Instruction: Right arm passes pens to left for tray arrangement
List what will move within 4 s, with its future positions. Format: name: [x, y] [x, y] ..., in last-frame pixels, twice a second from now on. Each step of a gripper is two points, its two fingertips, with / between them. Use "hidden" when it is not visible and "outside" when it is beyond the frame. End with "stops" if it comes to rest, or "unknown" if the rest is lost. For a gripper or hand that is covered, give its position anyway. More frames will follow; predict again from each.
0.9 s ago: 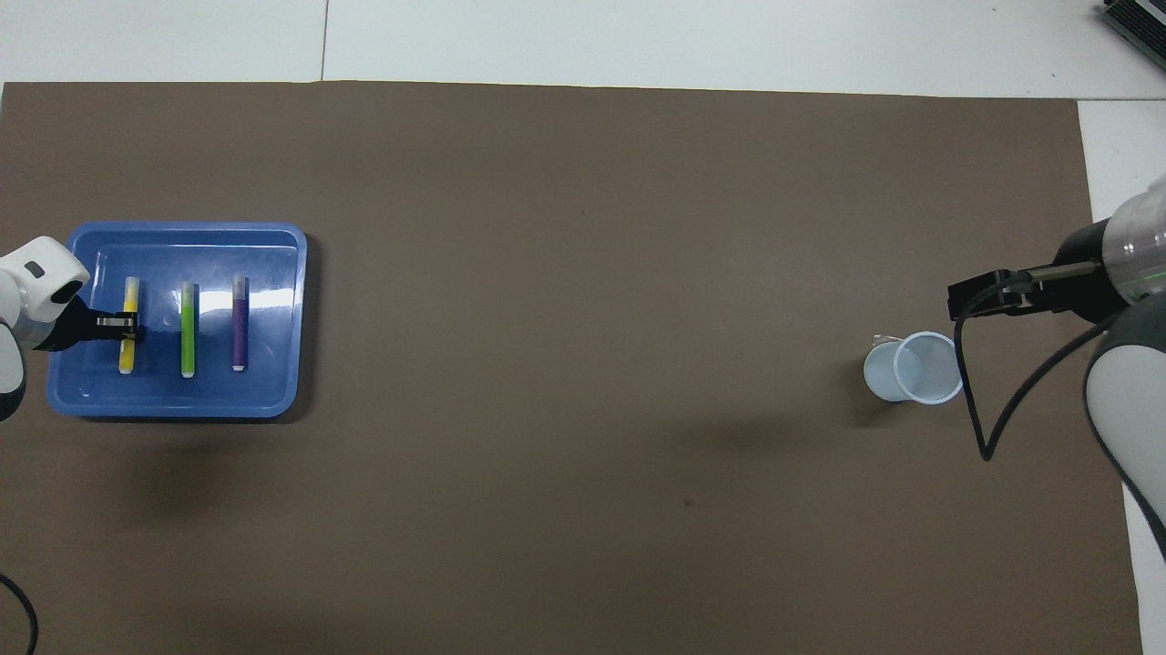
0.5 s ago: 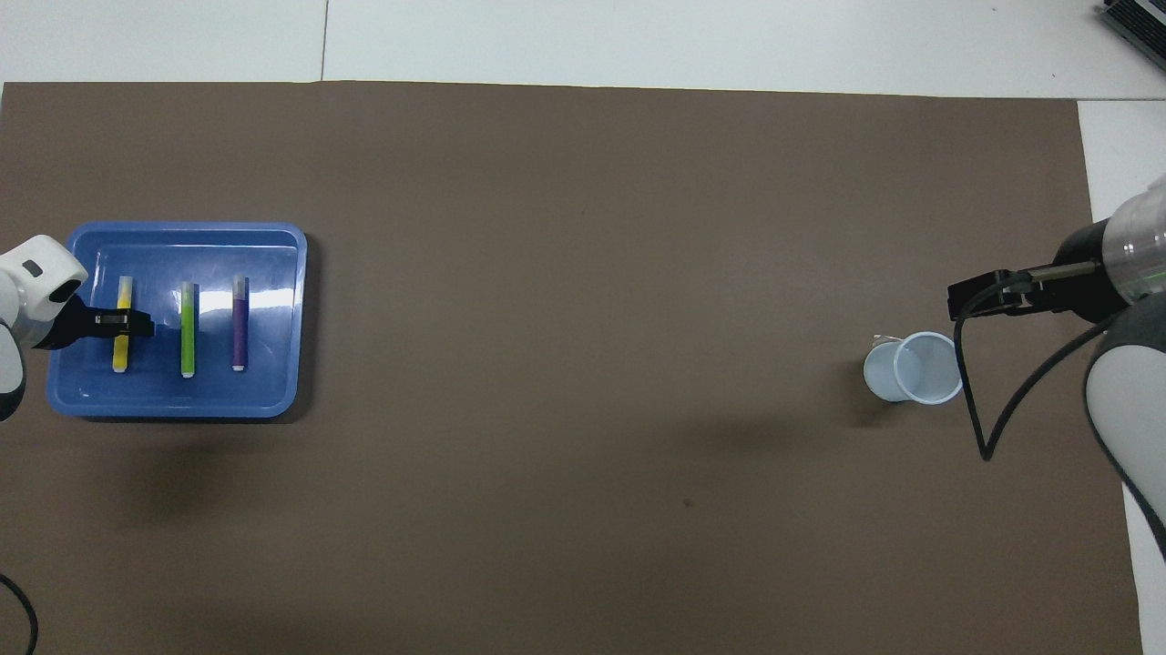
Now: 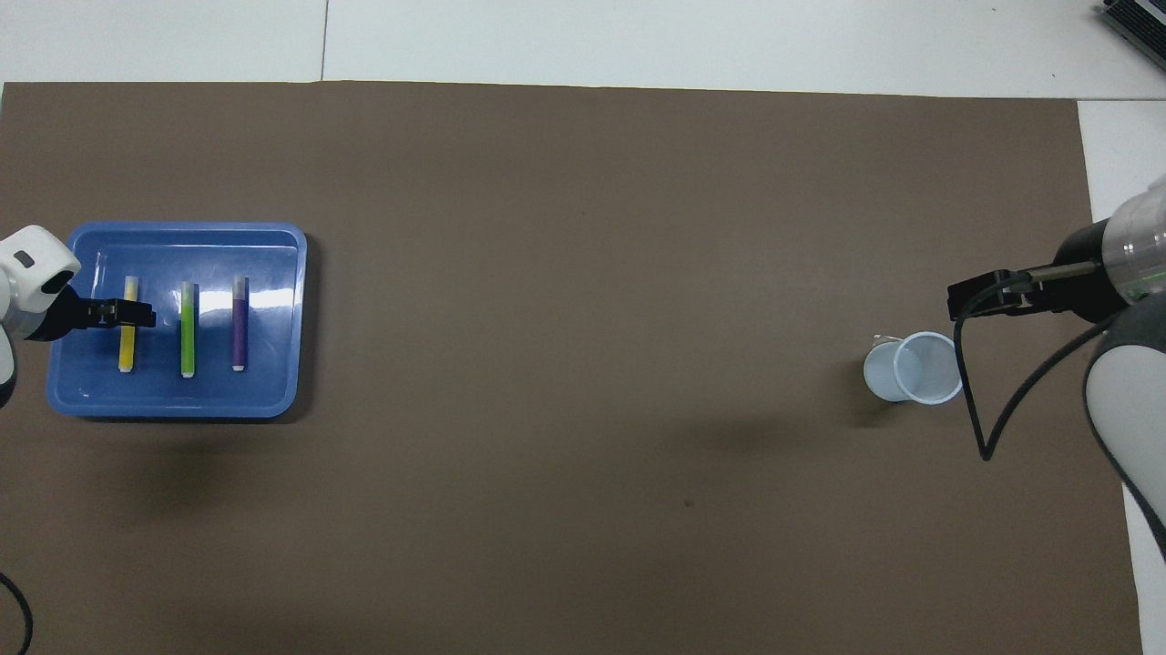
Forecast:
robot's left gripper: [145, 317]/[80, 319] [136, 285]/[63, 284] [172, 276]/[91, 284] [193, 279]/[107, 294] [159, 317]/[62, 334] [129, 332]/[22, 349] [124, 343]/[15, 361] stops

